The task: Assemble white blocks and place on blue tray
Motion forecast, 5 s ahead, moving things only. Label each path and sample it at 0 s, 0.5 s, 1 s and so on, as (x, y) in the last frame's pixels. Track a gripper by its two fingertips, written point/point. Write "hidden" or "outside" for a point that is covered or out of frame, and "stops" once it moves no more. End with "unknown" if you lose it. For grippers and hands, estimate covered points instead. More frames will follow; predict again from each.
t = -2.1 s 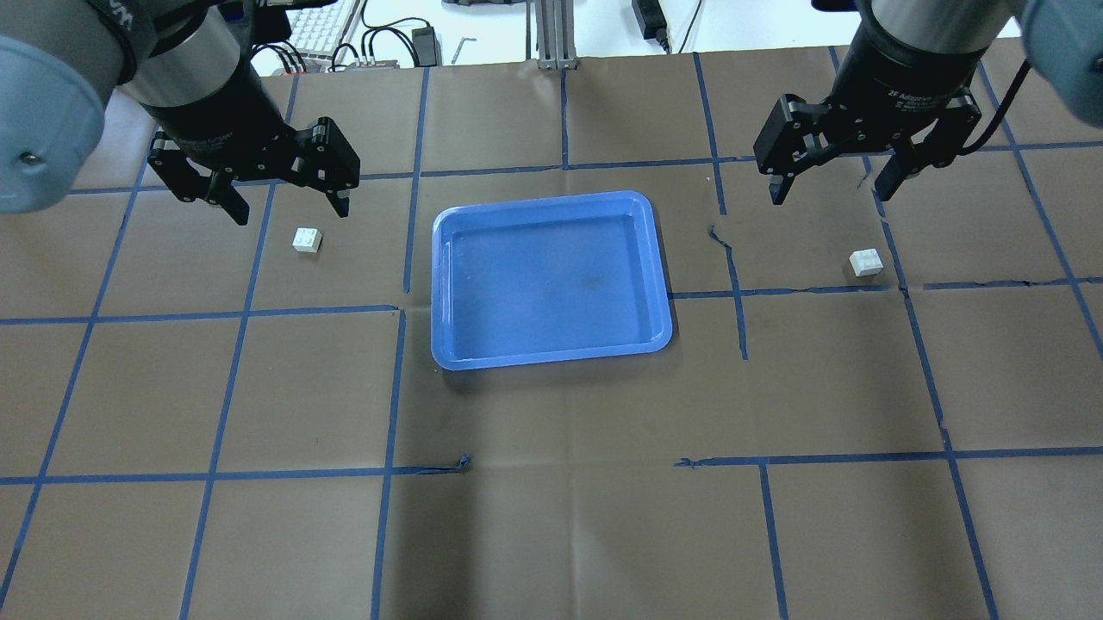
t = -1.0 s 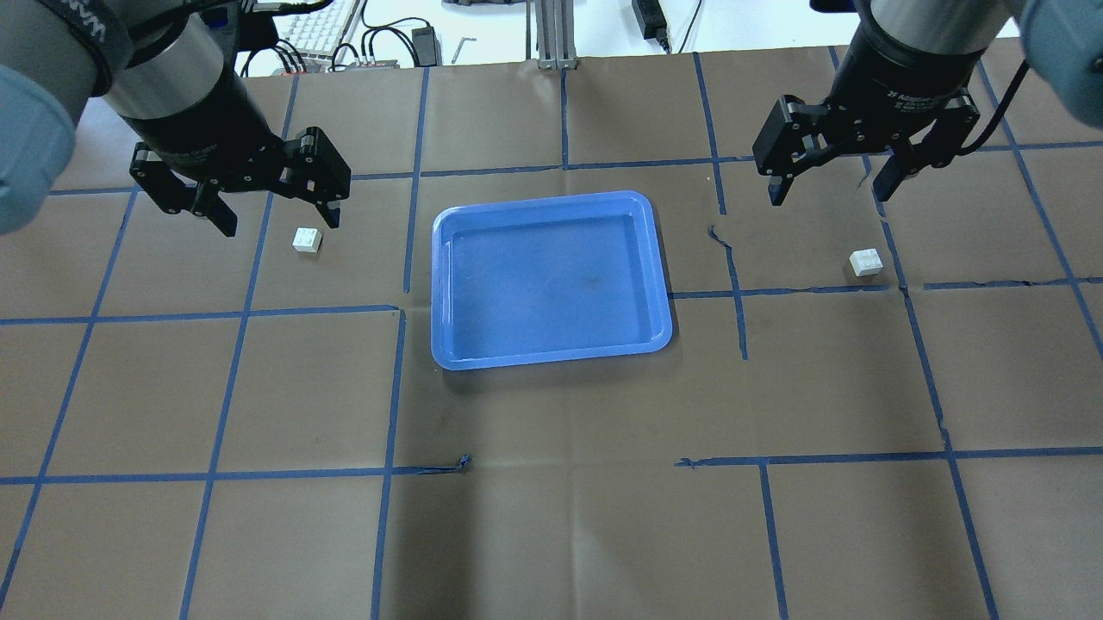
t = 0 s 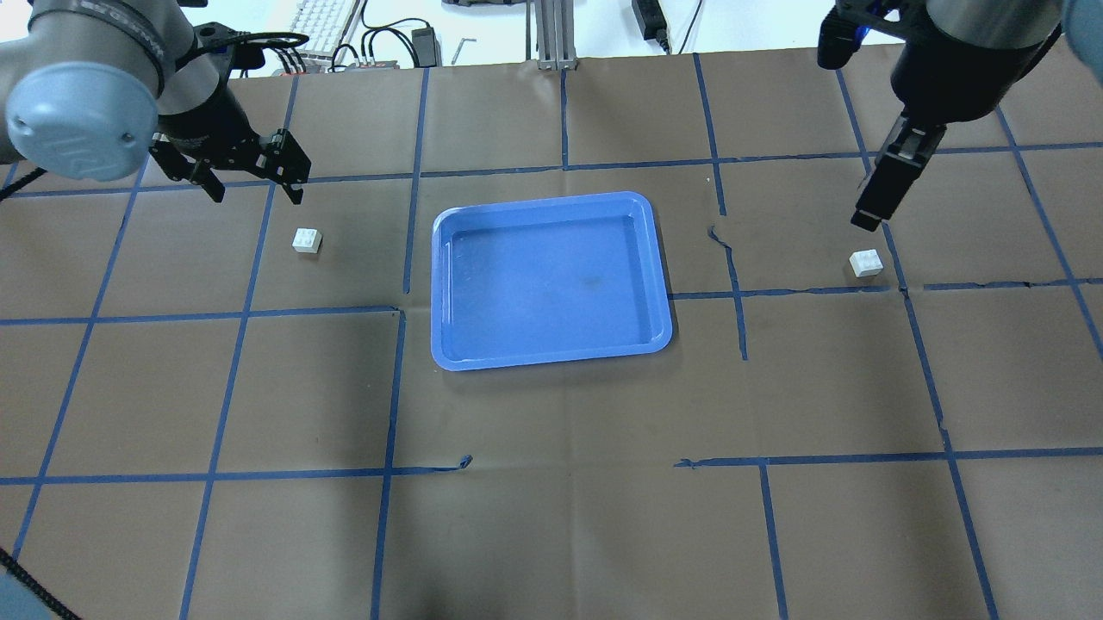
white block: (307, 241) (307, 241) (307, 241) (309, 237) (370, 226) hidden hidden hidden (527, 293) stops
white block: (865, 262) (865, 262) (865, 262) (865, 262) (865, 262) (865, 262) (865, 262) (864, 260) (868, 245) (862, 225) (786, 229)
robot's left gripper: (224, 200)/(297, 200) (263, 215)/(321, 218) (292, 237)/(342, 240) (306, 242)/(335, 245) (350, 226)/(370, 231) (476, 228)/(489, 245) (527, 262)/(528, 284) (535, 284)/(534, 305) (534, 274)/(532, 317) (494, 217)/(495, 277) (353, 205)/(378, 272)
robot's right gripper: (862, 222)/(898, 161) (974, 214)/(953, 147) (978, 208)/(941, 147) (930, 232)/(904, 177) (895, 262)/(872, 210) (884, 278)/(861, 228) (879, 281)/(859, 235) (872, 272)/(858, 242) (874, 257)/(865, 237) (870, 233)/(863, 212) (791, 240)/(785, 219)

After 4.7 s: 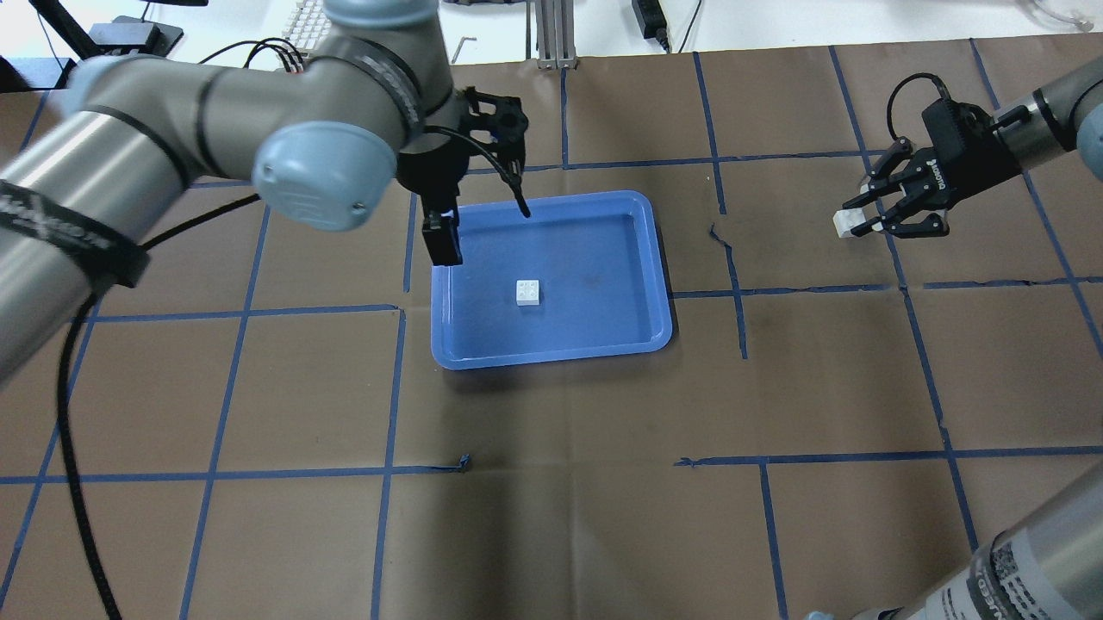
white block: (850, 222) (754, 232) (643, 243) (576, 261) (561, 275) (555, 283) (552, 287) stops
robot's left gripper: (449, 204)/(453, 267) (319, 203)/(361, 266) (239, 211)/(321, 230) (227, 218)/(319, 209) (226, 215)/(318, 204) stops
robot's right gripper: (850, 233)/(843, 213) (757, 242)/(752, 221) (641, 248)/(642, 227) (564, 272)/(567, 252) (558, 285)/(561, 266) (552, 292)/(554, 273) (550, 295)/(553, 276) stops

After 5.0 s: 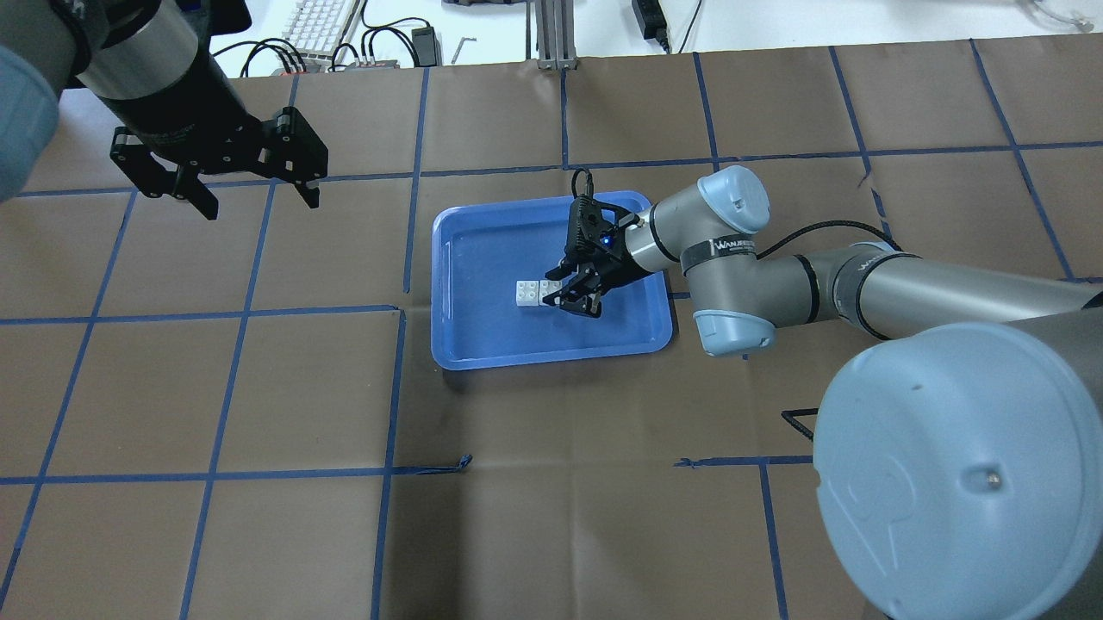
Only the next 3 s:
robot's right gripper: (548, 301)/(550, 278) (548, 300)/(550, 277) (553, 297)/(558, 264) (600, 282)/(617, 233) (666, 263)/(699, 222) (741, 233)/(803, 208) (763, 192)/(853, 188)

